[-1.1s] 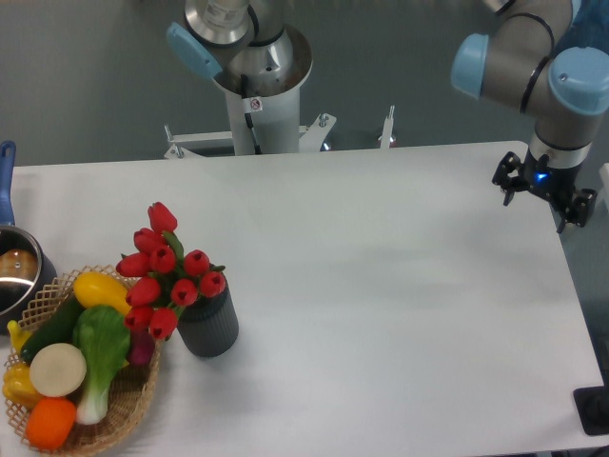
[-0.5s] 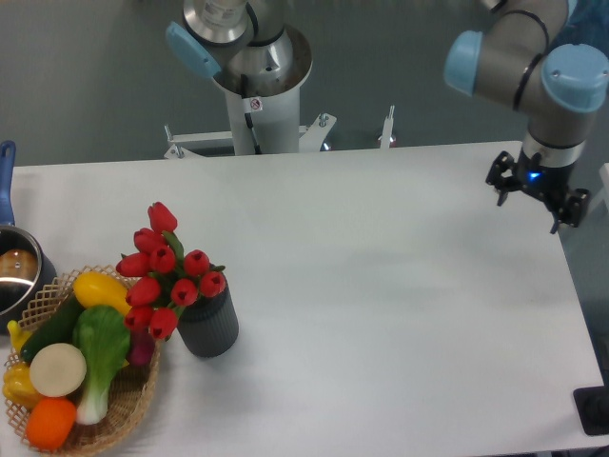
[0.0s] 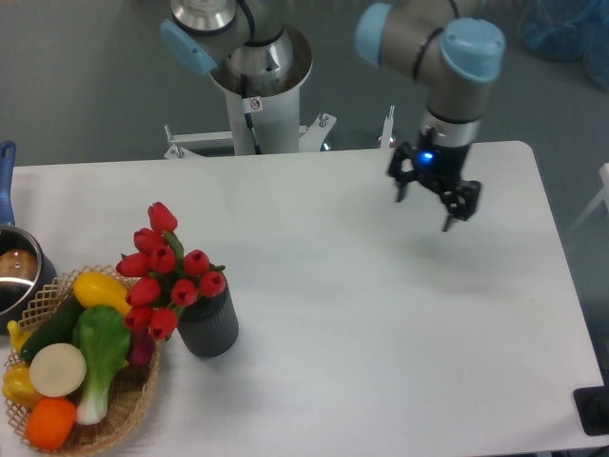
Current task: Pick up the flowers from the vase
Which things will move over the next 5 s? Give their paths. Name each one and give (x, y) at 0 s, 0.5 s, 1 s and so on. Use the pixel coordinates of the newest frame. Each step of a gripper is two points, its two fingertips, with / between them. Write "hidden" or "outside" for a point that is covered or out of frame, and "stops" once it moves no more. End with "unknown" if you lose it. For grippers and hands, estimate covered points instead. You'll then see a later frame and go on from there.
bouquet of red tulips: (173, 279) (173, 279) (173, 279) (173, 279) (173, 279) (171, 280) (172, 280) (178, 274) (185, 268) (189, 255) (197, 244)
gripper: (440, 225)/(397, 198) (369, 223)/(323, 197) (325, 236)/(278, 205) (289, 273)/(243, 233) (243, 298)/(203, 252) (214, 304)/(178, 256) (196, 298)/(182, 278) (196, 288)/(196, 288) (203, 273)/(203, 273) (203, 263)/(203, 263) (209, 257)/(209, 257)

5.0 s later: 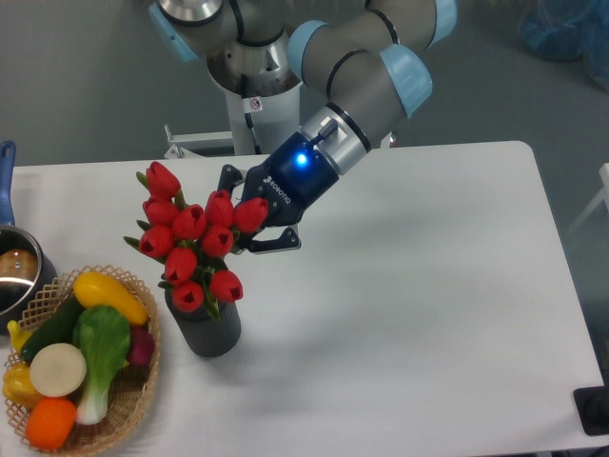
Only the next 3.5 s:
bouquet of red tulips: (197, 244) (209, 232) (236, 220) (262, 208) (308, 203) (422, 224) (501, 241) (521, 248)
gripper: (209, 257)/(209, 257) (219, 247)/(219, 247) (227, 236)/(227, 236) (252, 216)/(252, 216) (310, 231)/(310, 231) (462, 228)/(462, 228) (521, 245)/(521, 245) (536, 229)/(534, 229)

